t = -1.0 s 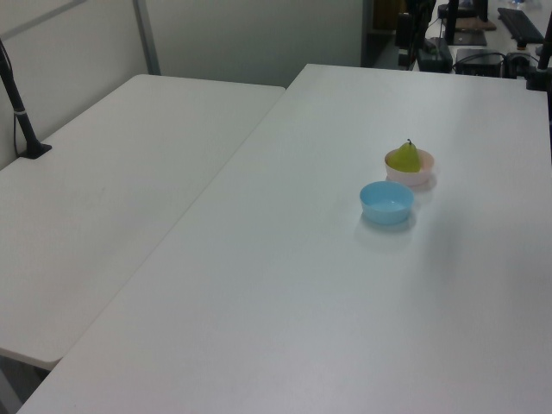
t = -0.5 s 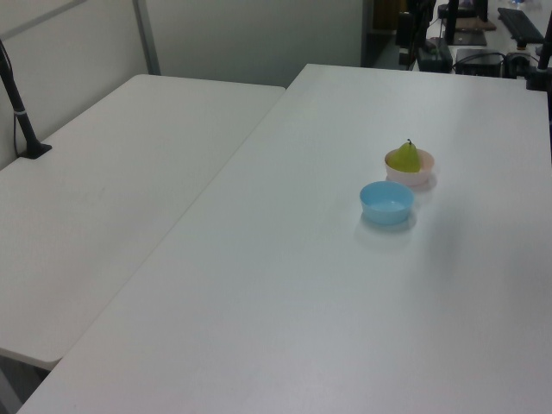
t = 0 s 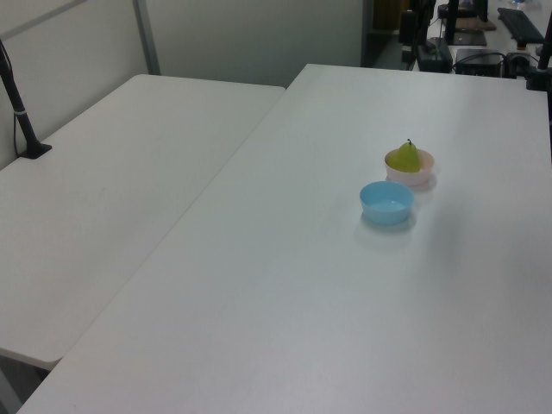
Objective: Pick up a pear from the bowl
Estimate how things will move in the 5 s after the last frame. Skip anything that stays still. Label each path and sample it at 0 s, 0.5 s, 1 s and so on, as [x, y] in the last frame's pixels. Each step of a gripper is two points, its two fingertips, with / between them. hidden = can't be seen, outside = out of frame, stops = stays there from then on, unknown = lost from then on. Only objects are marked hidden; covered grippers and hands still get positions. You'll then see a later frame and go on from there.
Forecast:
green pear: [405, 160] [405, 160] [405, 160] [405, 160] [405, 160] [405, 160] [406, 158] [409, 152] [413, 120] [422, 111] [420, 125]
gripper: [420, 45]/[407, 62] [437, 50]/[434, 65] [432, 84]/[430, 100] [422, 117]/[420, 135] [411, 137]/[411, 154] [405, 150]/[405, 165] [403, 156]/[404, 168] [406, 147]/[406, 159] [411, 109]/[410, 120] [425, 100]/[423, 110] [421, 118]/[419, 128]

